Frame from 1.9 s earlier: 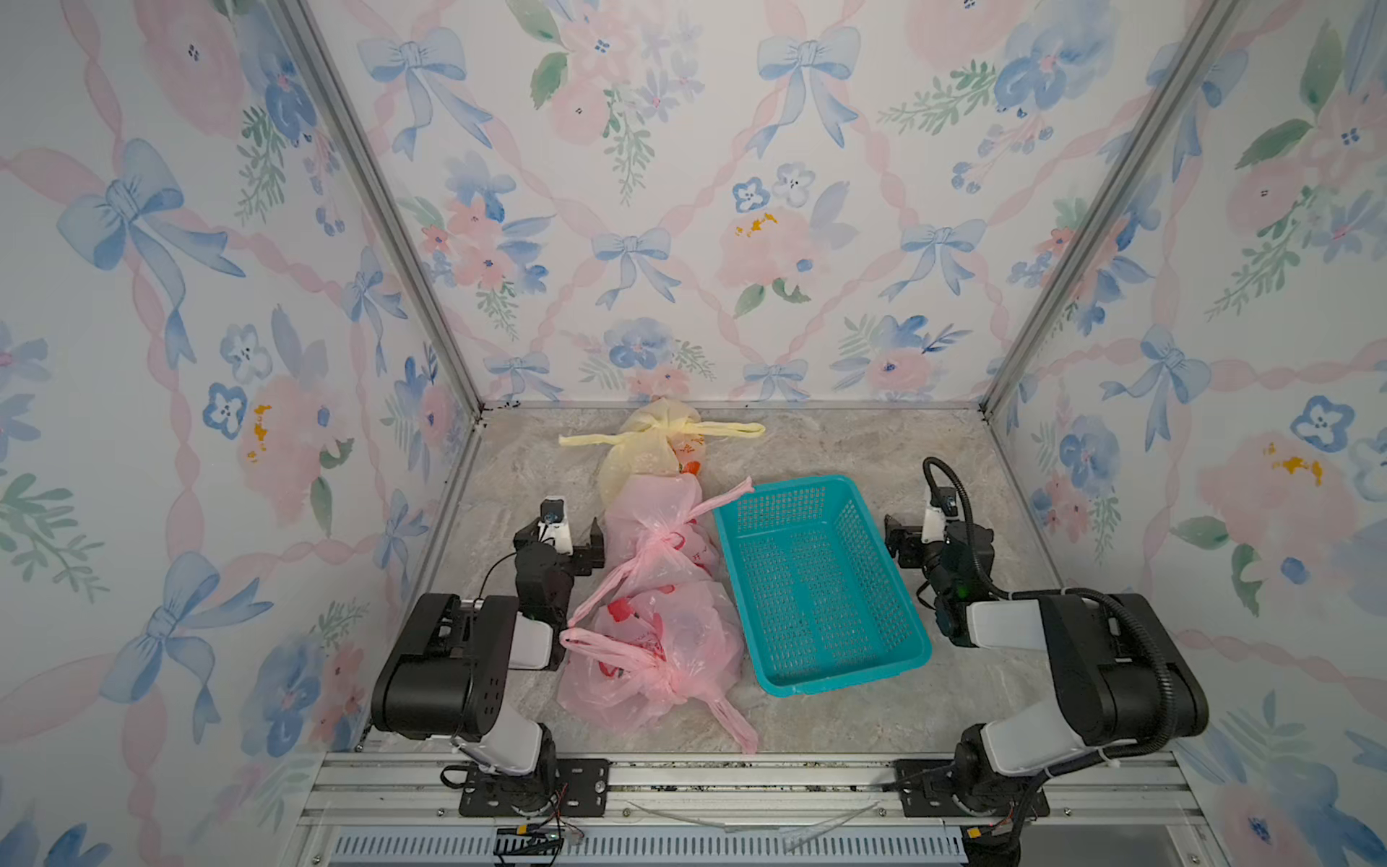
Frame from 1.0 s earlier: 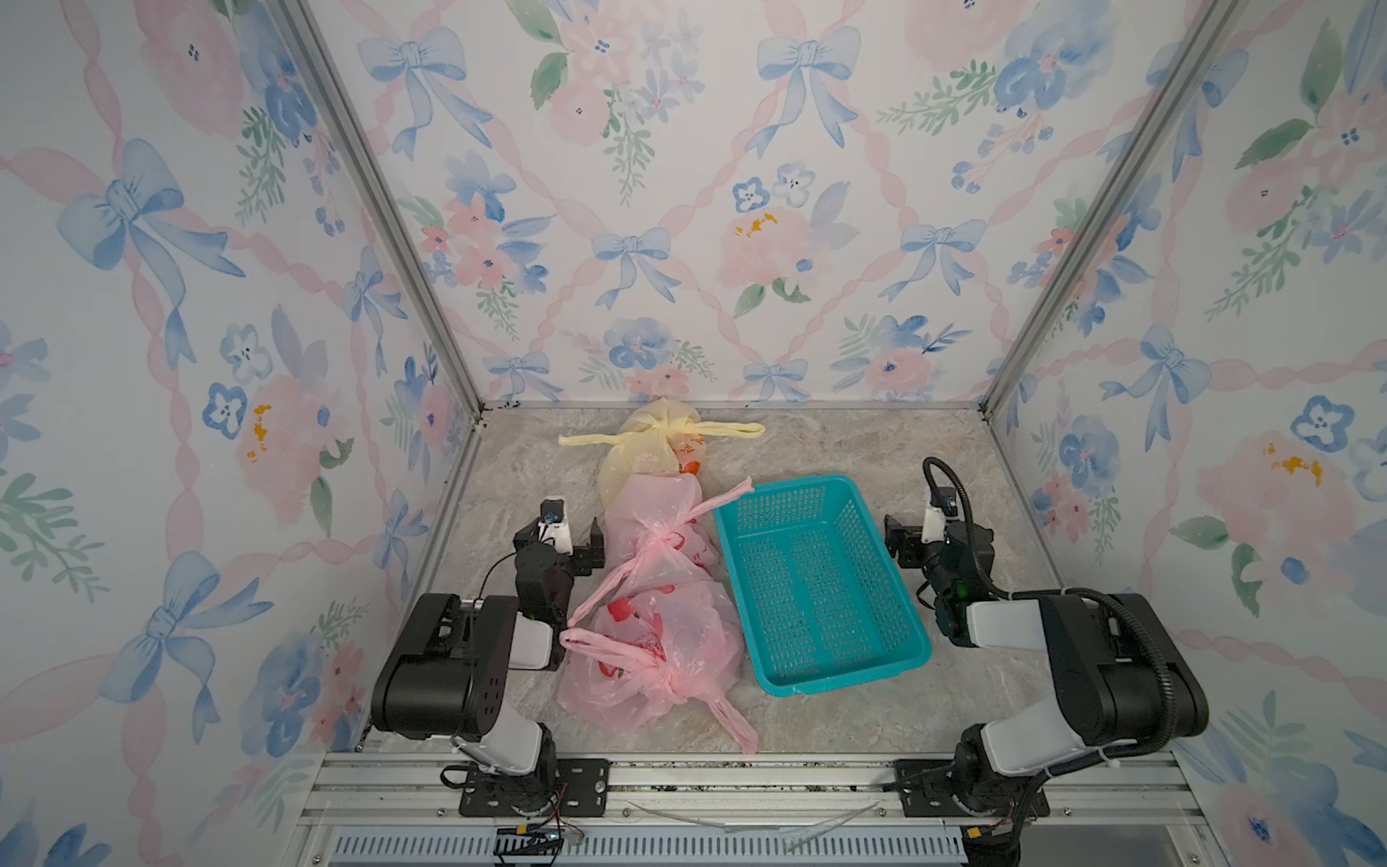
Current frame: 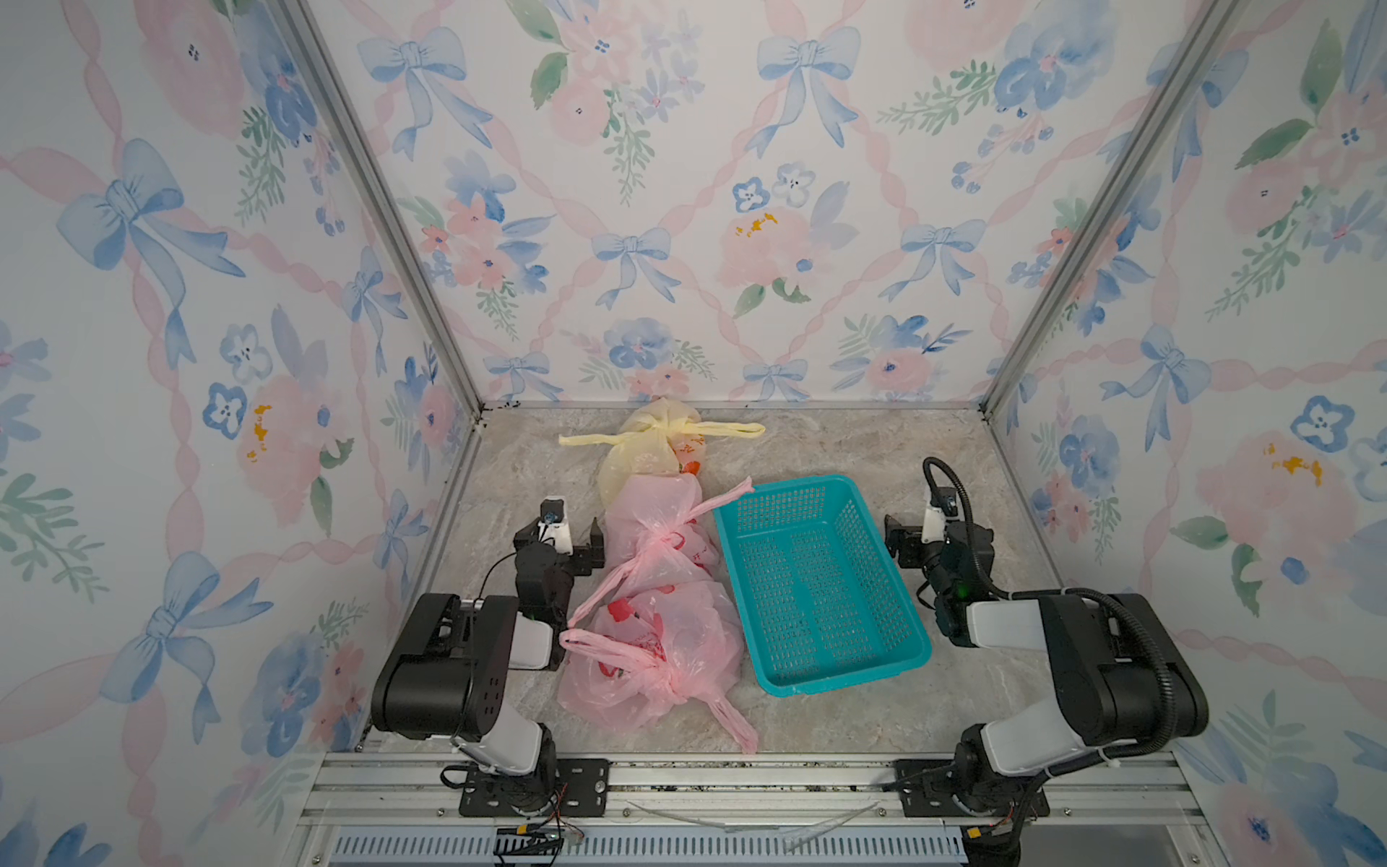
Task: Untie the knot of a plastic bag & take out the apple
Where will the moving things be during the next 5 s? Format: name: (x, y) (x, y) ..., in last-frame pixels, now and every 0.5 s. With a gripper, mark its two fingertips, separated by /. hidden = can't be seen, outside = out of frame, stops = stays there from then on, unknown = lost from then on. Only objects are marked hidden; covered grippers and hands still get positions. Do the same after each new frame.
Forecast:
knotted pink plastic bag: (657, 535) (657, 535) (657, 535) (657, 535) (657, 535) (657, 535) (657, 535) (657, 535) (656, 535) (653, 535) (609, 539)
left gripper: (594, 520)/(600, 551) (594, 520)/(600, 551) (594, 520)/(600, 551) (594, 520)/(600, 551) (594, 520)/(600, 551) (589, 519)/(596, 551) (582, 518)/(589, 552) (612, 495)/(613, 532) (645, 479)/(641, 515) (651, 510)/(649, 530) (602, 500)/(602, 512)
right gripper: (886, 518)/(891, 551) (886, 518)/(891, 551) (886, 518)/(891, 551) (886, 518)/(891, 551) (886, 518)/(891, 551) (886, 518)/(891, 551) (886, 518)/(891, 551) (885, 488)/(890, 522) (880, 466)/(884, 503) (858, 508)/(863, 544) (862, 521)/(865, 541)

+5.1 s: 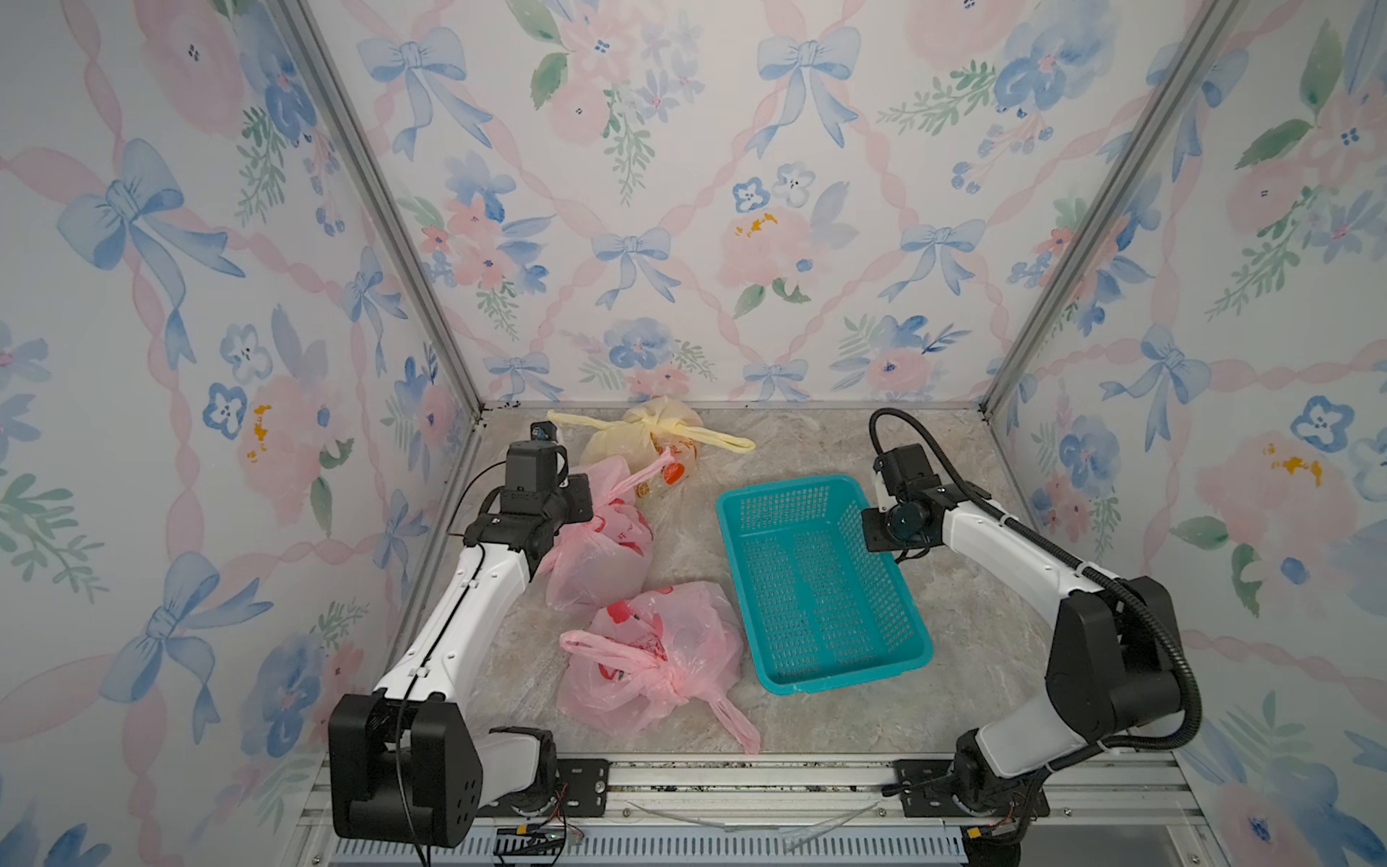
pink plastic bag with fruit: (652, 655) (652, 655) (652, 655) (652, 655) (652, 655) (647, 656) (666, 617) (682, 586) stops
knotted pink plastic bag: (598, 540) (579, 544) (579, 544) (572, 542) (572, 542) (570, 540) (567, 532) stops
teal plastic basket: (824, 583) (836, 553) stops
green apple: hidden hidden hidden hidden hidden (674, 687) hidden hidden (704, 617) stops
left gripper: (589, 496)/(589, 507) (568, 503)/(568, 514) (574, 499)/(579, 535) (598, 527)/(600, 570) (598, 532)/(602, 575) (602, 538)/(604, 578) (658, 553)/(654, 584) (703, 563)/(693, 586) (705, 564)/(696, 583) (700, 570)/(695, 584) (677, 567)/(674, 579)
right gripper: (865, 522)/(867, 538) (865, 488)/(867, 501) (765, 522)/(795, 559) (711, 639)/(739, 665) (687, 656)/(717, 678) (679, 645)/(696, 662) (694, 591)/(705, 605) (708, 549)/(717, 562) (710, 544)/(719, 557) (709, 543)/(718, 556) (728, 539)/(736, 552)

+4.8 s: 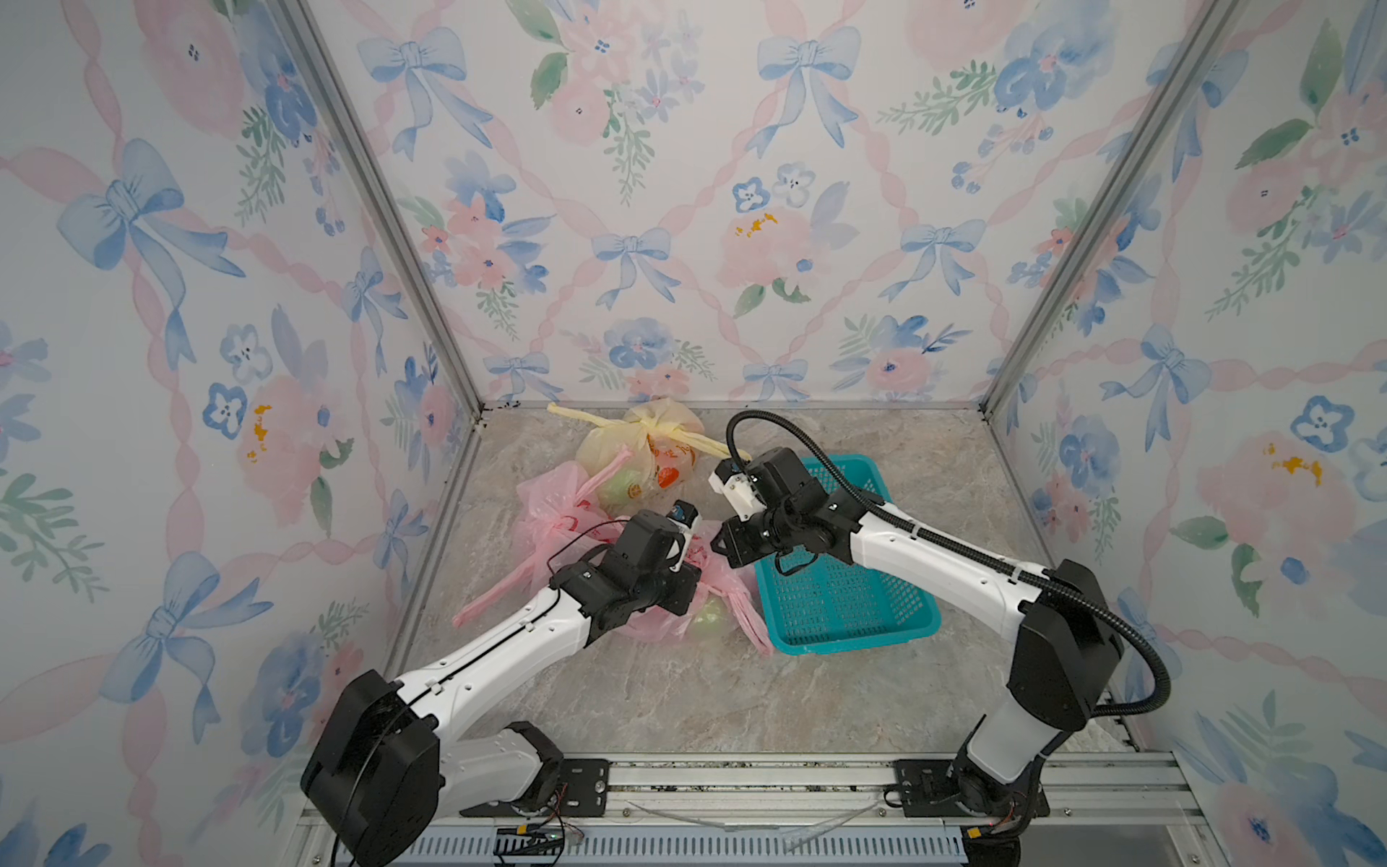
pink plastic bag with fruit: (687, 585) (687, 561) stops
green apple: (709, 613) (692, 602) (687, 600) (687, 604) (685, 596) hidden hidden (670, 583) hidden hidden hidden
left gripper: (698, 572)/(693, 585) (636, 556)/(635, 567) (622, 548)/(622, 560) (632, 543)/(632, 558) (645, 503)/(646, 516) (650, 470)/(652, 481) (648, 471)/(649, 481) (650, 482)/(647, 497) (648, 499)/(639, 529) (668, 533)/(651, 566) (673, 542)/(656, 569)
right gripper: (711, 542)/(720, 555) (763, 534)/(770, 545) (758, 534)/(774, 549) (724, 538)/(754, 560) (736, 546)/(756, 561) (726, 587)/(734, 596) (716, 601)/(741, 621) (714, 570)/(751, 597) (701, 550)/(737, 574) (690, 551)/(722, 574) (696, 539)/(721, 558)

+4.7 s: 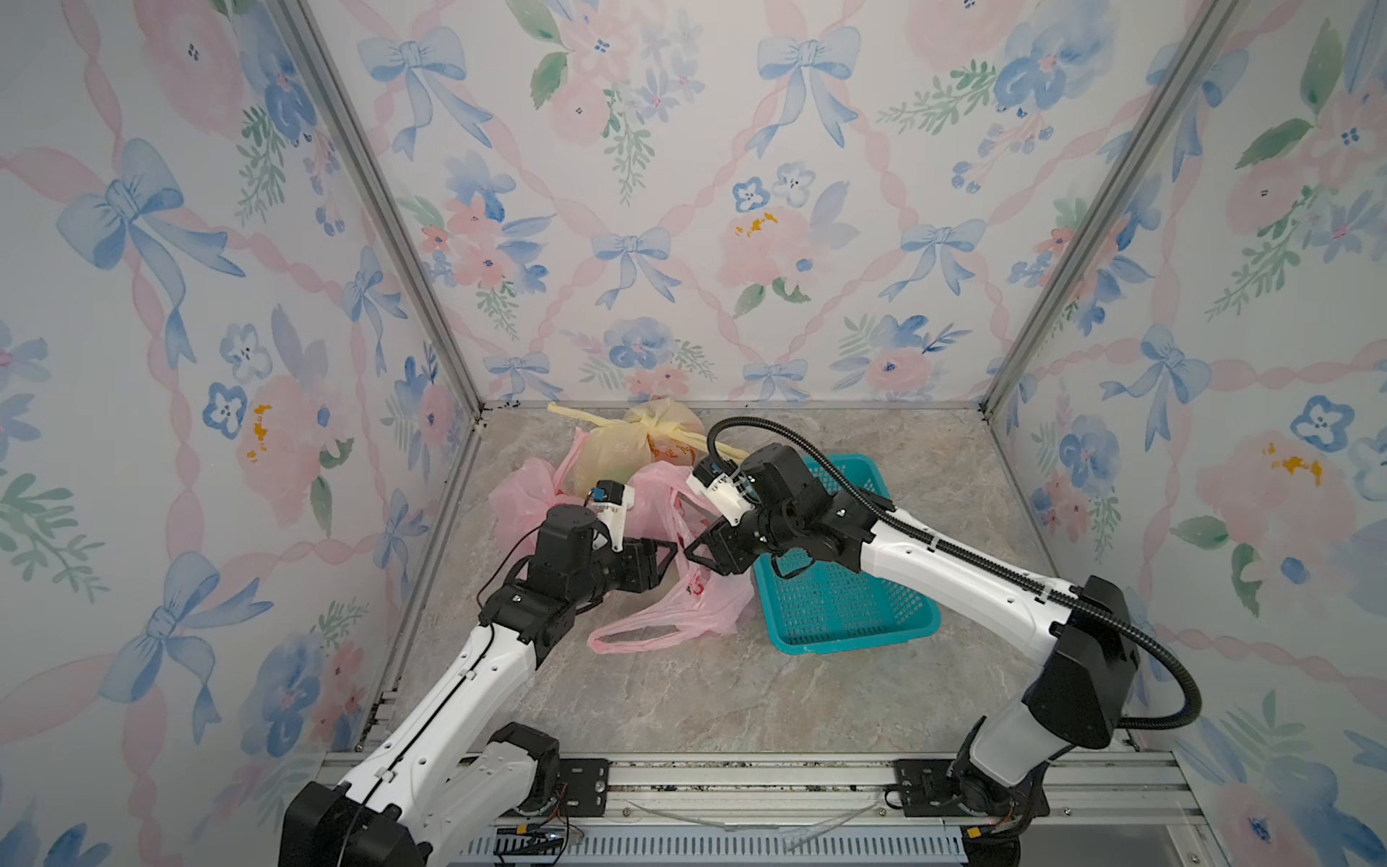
pink plastic bag with fruit: (683, 564) (687, 555) (692, 547) (698, 540) (698, 538) (696, 540) (698, 543) (700, 548) (707, 557) (707, 569) (707, 581)
left gripper: (678, 546)/(659, 579) (670, 540)/(655, 565) (661, 534)/(651, 551) (643, 529)/(639, 540) (631, 566)/(628, 579) (631, 579)/(626, 592) (638, 567)/(632, 584) (654, 540)/(641, 574) (693, 516)/(679, 547) (679, 530)/(670, 553) (664, 543)/(662, 559)
right gripper: (685, 551)/(715, 572) (702, 534)/(724, 551) (719, 516)/(732, 530) (746, 490)/(753, 501) (755, 462)/(762, 471) (741, 456)/(752, 469) (700, 481)/(721, 505) (697, 528)/(709, 543) (729, 589)/(738, 602) (735, 609)/(744, 622) (741, 629)/(750, 642)

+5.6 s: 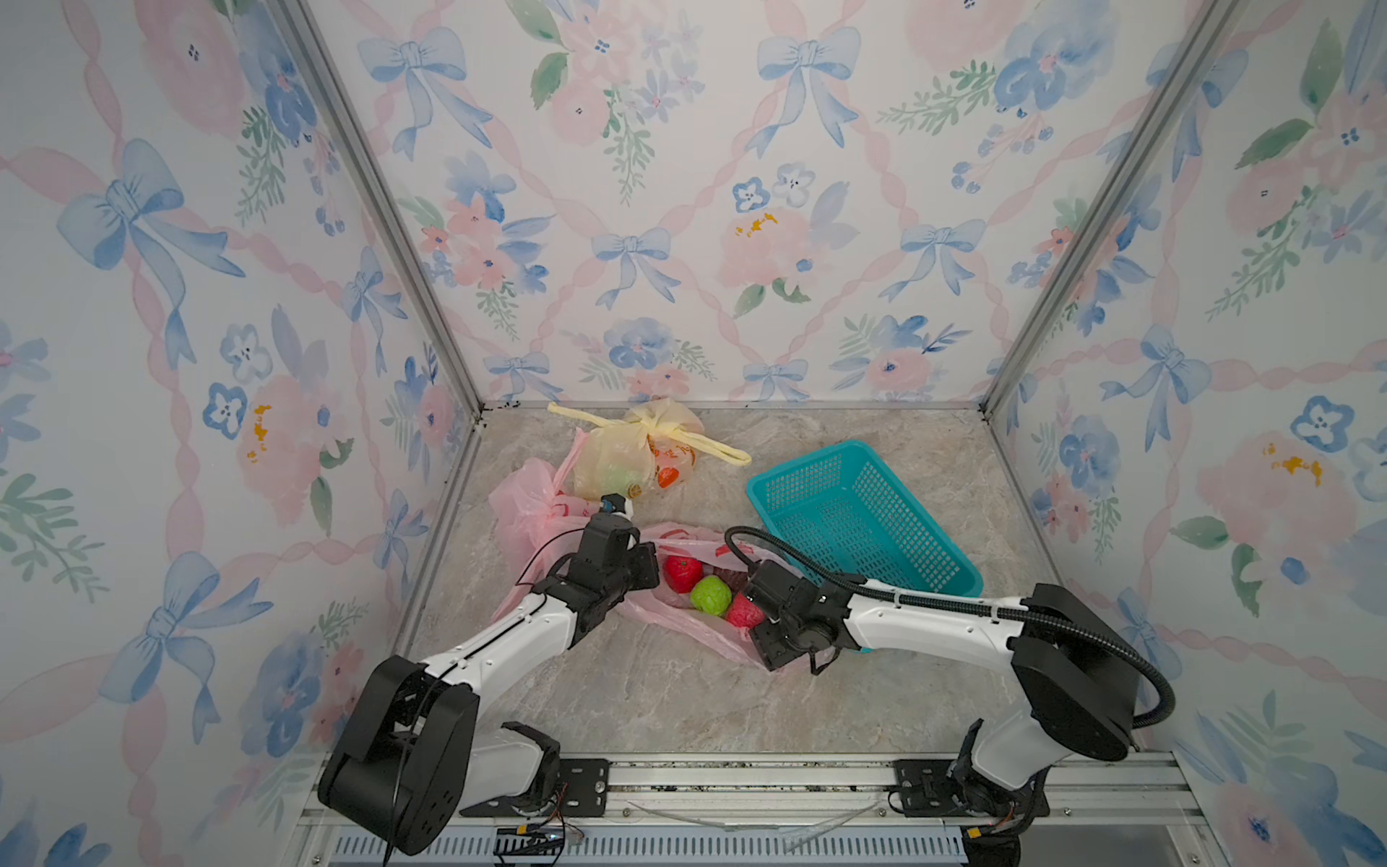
green apple: (711, 596) (713, 592) (713, 592) (715, 592) (717, 594) (717, 594) (717, 595) (717, 596) hidden (725, 577) (763, 555)
left gripper: (655, 559)/(655, 572) (659, 574)/(659, 587) (669, 579)/(669, 592) (668, 579)/(668, 592) (669, 582)/(669, 595) (671, 583)/(671, 596) (672, 583)/(672, 596) (672, 583)/(672, 596) (672, 583)/(672, 596) (674, 578)/(673, 596) (687, 559)/(680, 596)
right gripper: (756, 646)/(765, 659) (748, 618)/(763, 635) (743, 617)/(764, 640) (767, 639)/(778, 658) (761, 634)/(778, 656) (735, 610)/(767, 640) (702, 598)/(728, 624) (697, 593)/(718, 621) (695, 594)/(717, 623) (711, 583)/(742, 610) (756, 560)/(794, 586)

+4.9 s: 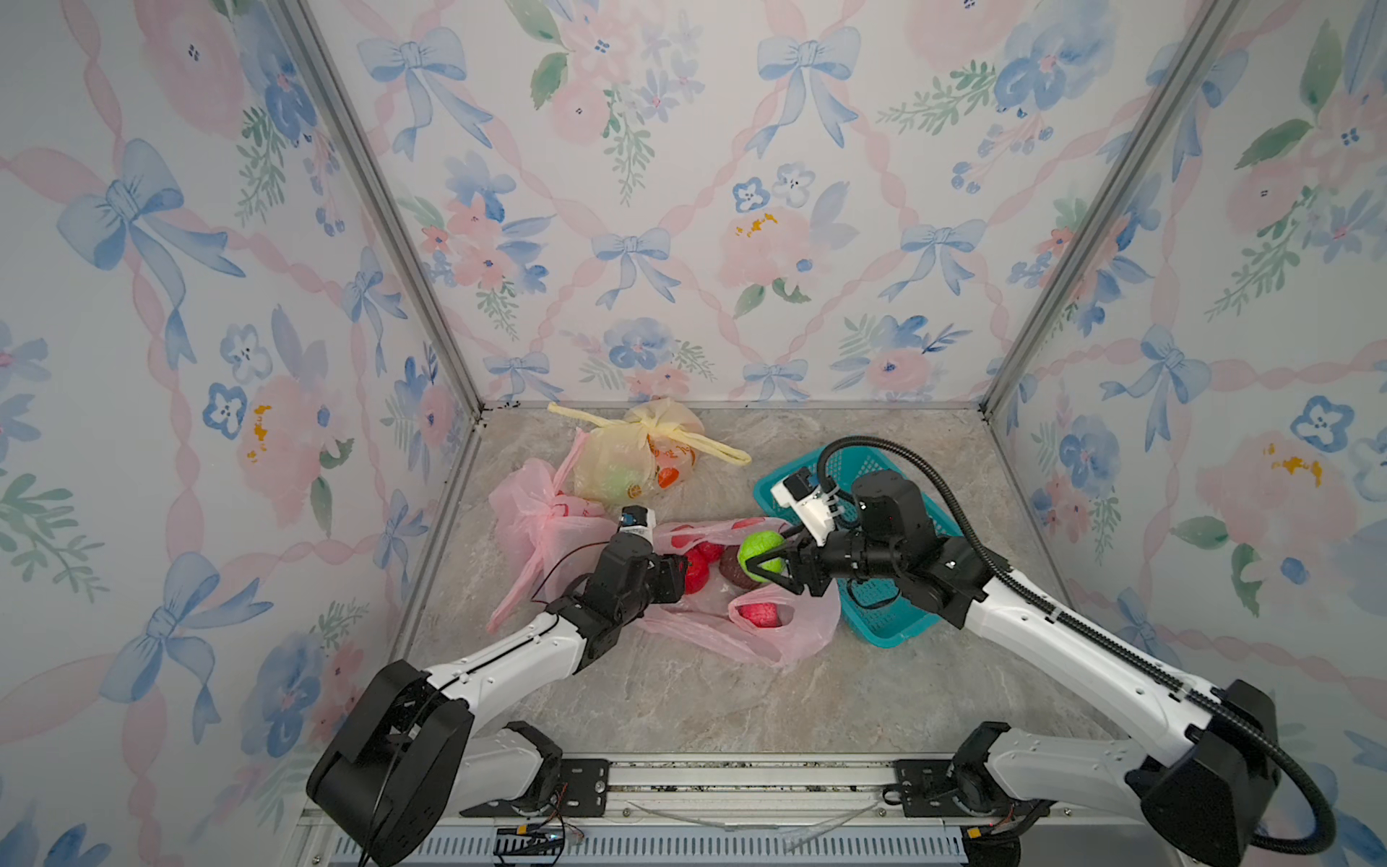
green apple: (763, 555) hidden hidden hidden hidden hidden (852, 551) stops
red apple: (689, 572) (693, 568) (696, 563) (700, 557) (698, 561) hidden (700, 555) (702, 557) (723, 508) (801, 439) (840, 468)
left gripper: (685, 559)/(678, 596) (696, 559)/(687, 597) (707, 559)/(696, 598) (715, 548)/(707, 585) (717, 551)/(707, 585) (713, 553)/(704, 587) (717, 547)/(704, 582) (717, 546)/(699, 581) (738, 503)/(706, 539) (818, 435)/(787, 465) (857, 460)/(834, 485)
right gripper: (748, 564)/(789, 590) (788, 546)/(815, 573) (829, 529)/(841, 557) (843, 527)/(852, 555) (841, 533)/(850, 561) (836, 533)/(845, 564) (836, 513)/(849, 544) (838, 511)/(851, 541) (851, 506)/(862, 537) (875, 495)/(886, 527) (887, 495)/(898, 528)

